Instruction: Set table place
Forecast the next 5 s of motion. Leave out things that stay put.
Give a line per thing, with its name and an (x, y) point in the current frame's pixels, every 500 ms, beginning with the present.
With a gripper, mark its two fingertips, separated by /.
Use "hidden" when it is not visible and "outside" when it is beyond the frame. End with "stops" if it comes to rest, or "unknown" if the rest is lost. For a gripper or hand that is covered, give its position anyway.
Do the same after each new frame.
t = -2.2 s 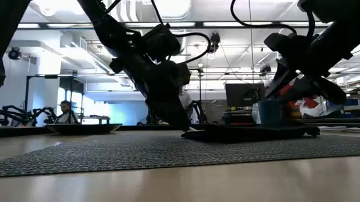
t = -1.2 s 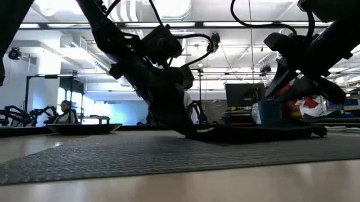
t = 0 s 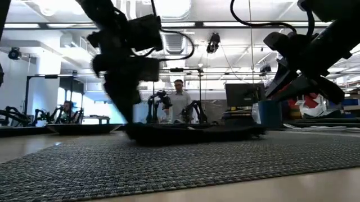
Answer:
dark folded cloth napkin: (195, 135) (78, 136) (20, 139) (8, 143) (8, 144) (8, 144) (7, 142) (3, 137) stops
left gripper: (132, 127)/(132, 124) (17, 126)/(18, 123) outside outside outside outside outside outside outside outside outside
right gripper: (265, 97)/(272, 101) (266, 98)/(272, 102) (271, 101)/(275, 104) (271, 101)/(274, 105) (271, 102)/(274, 105) (271, 102)/(274, 105) (272, 104)/(276, 107) (272, 105)/(276, 108) (272, 105)/(276, 108) (272, 105)/(276, 108) (296, 116)/(300, 118)

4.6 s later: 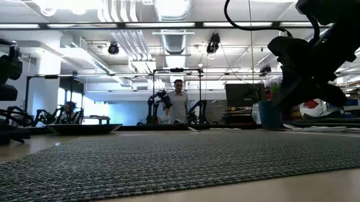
silver fork: (215, 129) (215, 129) (215, 129) (215, 129) (215, 129) (215, 129) (215, 129) (215, 129) (216, 129) (202, 106) (148, 116)
left gripper: outside outside (100, 120)/(105, 118) (109, 140)/(112, 139) (116, 114)/(119, 113) (121, 81)/(125, 80) (113, 92)/(116, 90) (108, 95)/(113, 93) (109, 95)/(113, 93) (104, 97)/(107, 96) (97, 92)/(100, 90)
right gripper: (272, 105)/(276, 108) (302, 118)/(306, 121) (334, 131)/(337, 132) (357, 135)/(359, 137) outside (284, 57)/(287, 59) (219, 77)/(223, 78) (212, 114)/(219, 115) (214, 130)/(219, 129) (199, 105)/(202, 106) (140, 113)/(144, 115)

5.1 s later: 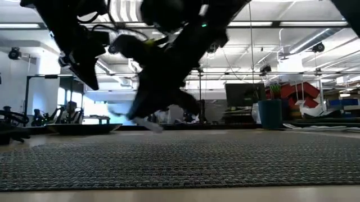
silver fork: (136, 120) (114, 127) (92, 133) (83, 136) (89, 136) (98, 135) (102, 135) (87, 136) (72, 137) (69, 137) (69, 137)
left gripper: (95, 90)/(98, 89) (90, 92)/(94, 91) (85, 94)/(89, 92) (73, 112)/(76, 110) (75, 132)/(79, 131) (118, 117)/(122, 116) (132, 123)/(136, 122) (102, 136)/(106, 135) (80, 120)/(84, 120) (67, 120)/(80, 120) (63, 135)/(77, 135)
right gripper: (127, 117)/(130, 119) (131, 105)/(137, 108) (135, 93)/(144, 97) (189, 88)/(194, 90) (236, 93)/(239, 95) (244, 95)/(247, 97) (245, 96)/(249, 97) (248, 99)/(252, 100) (250, 100)/(253, 102) stops

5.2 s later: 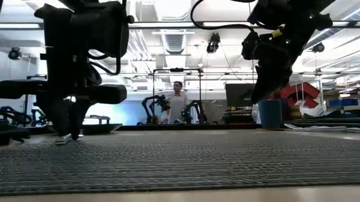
silver fork: (69, 137) (51, 112) hidden hidden hidden hidden hidden hidden hidden hidden hidden
left gripper: (65, 139)/(75, 140) (65, 116)/(71, 116) outside outside outside outside outside outside outside outside outside
right gripper: (251, 102)/(254, 104) (251, 102)/(254, 104) (251, 103)/(255, 104) (252, 103)/(256, 105) (254, 104)/(257, 106) (254, 105)/(258, 107) (254, 105)/(258, 107) (254, 105)/(258, 107) (254, 105)/(258, 107) (252, 104)/(256, 105) (244, 91)/(248, 93)

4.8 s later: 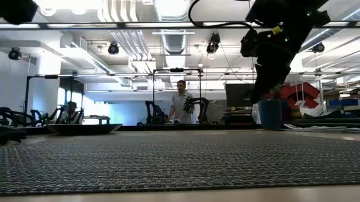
left gripper: outside (35, 29)/(47, 21) (72, 43)/(82, 37) (108, 56)/(116, 53) (145, 70)/(150, 68) (148, 100)/(154, 99) (156, 98)/(162, 97) stops
right gripper: (250, 102)/(253, 103) (236, 76)/(240, 78) (244, 71)/(247, 73) (251, 65)/(254, 67) (258, 60)/(261, 62) (260, 74)/(263, 75) (268, 83)/(272, 84) (287, 106)/(291, 107) (295, 116)/(301, 116) (298, 127)/(307, 127) (300, 131)/(304, 131)

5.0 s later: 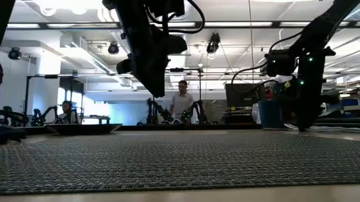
silver table knife: (314, 129) (317, 129) (318, 129) (318, 129) (316, 129) (312, 129) (306, 130) (316, 131) (321, 131) (321, 131) (316, 131)
left gripper: (158, 98)/(164, 97) (144, 100)/(148, 100) (129, 112)/(133, 111) (122, 120)/(126, 120) (120, 121)/(124, 121) (117, 122)/(121, 121) (115, 122)/(119, 121) (115, 122)/(120, 121) (114, 122)/(119, 121) (112, 122)/(117, 121) (111, 122)/(116, 121)
right gripper: (300, 131)/(304, 131) (292, 100)/(295, 101) (303, 100)/(307, 101) (308, 115)/(320, 115) (305, 123)/(318, 122) (305, 128)/(313, 127) (304, 132)/(307, 132) (309, 112)/(314, 112) (305, 113)/(311, 113) (299, 128)/(311, 126) (299, 134)/(307, 132)

